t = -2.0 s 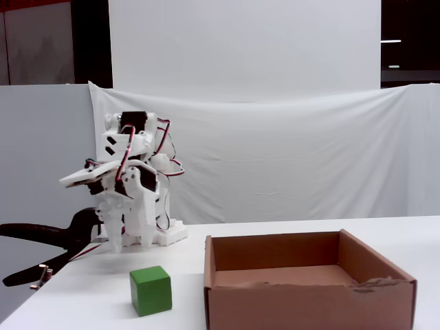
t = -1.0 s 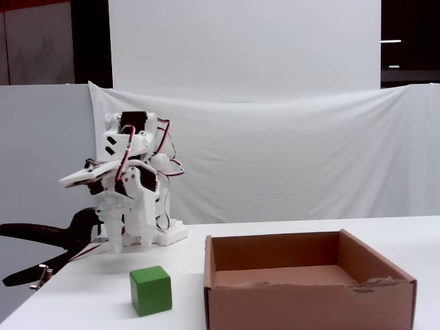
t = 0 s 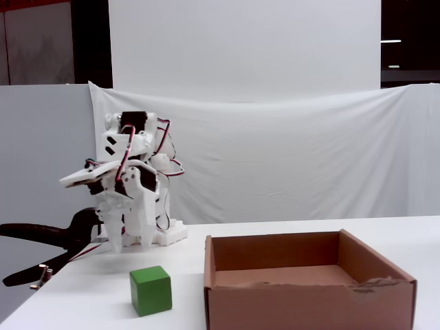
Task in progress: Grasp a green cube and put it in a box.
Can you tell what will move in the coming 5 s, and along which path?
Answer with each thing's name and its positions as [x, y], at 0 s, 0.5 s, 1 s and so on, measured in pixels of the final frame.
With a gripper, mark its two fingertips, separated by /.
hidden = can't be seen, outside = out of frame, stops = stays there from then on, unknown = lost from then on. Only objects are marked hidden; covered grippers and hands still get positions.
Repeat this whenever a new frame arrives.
white robot gripper: [117, 252]/[146, 248] [117, 252]/[146, 248] [117, 252]/[146, 248] [106, 255]/[142, 253] [99, 259]/[141, 258] [104, 265]/[150, 262] [109, 271]/[159, 266] [115, 277]/[168, 270] [125, 286]/[177, 275] [127, 290]/[179, 278] [129, 294]/[175, 284]

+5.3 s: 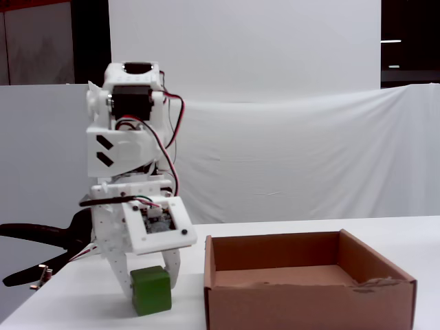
green cube: [151, 290] [157, 269] [164, 247] [193, 247] [223, 246] [247, 249] [253, 263] [254, 267] stops
white robot gripper: [130, 298]/[172, 288] [136, 275]/[178, 268] [143, 252]/[184, 247] [173, 251]/[212, 244] [203, 250]/[241, 241] [229, 254]/[265, 242] [235, 270]/[270, 257] [234, 264]/[269, 253] [193, 214]/[239, 212] [108, 205]/[147, 201] [111, 235]/[143, 231]

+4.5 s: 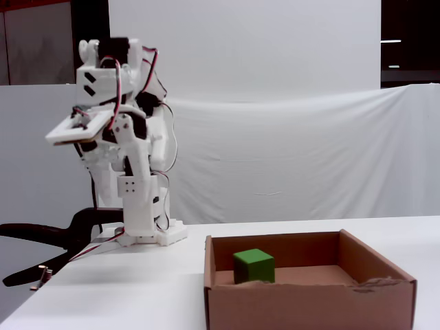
white robot gripper: [108, 205]/[147, 201] [111, 235]/[143, 231] [113, 252]/[140, 249] stops

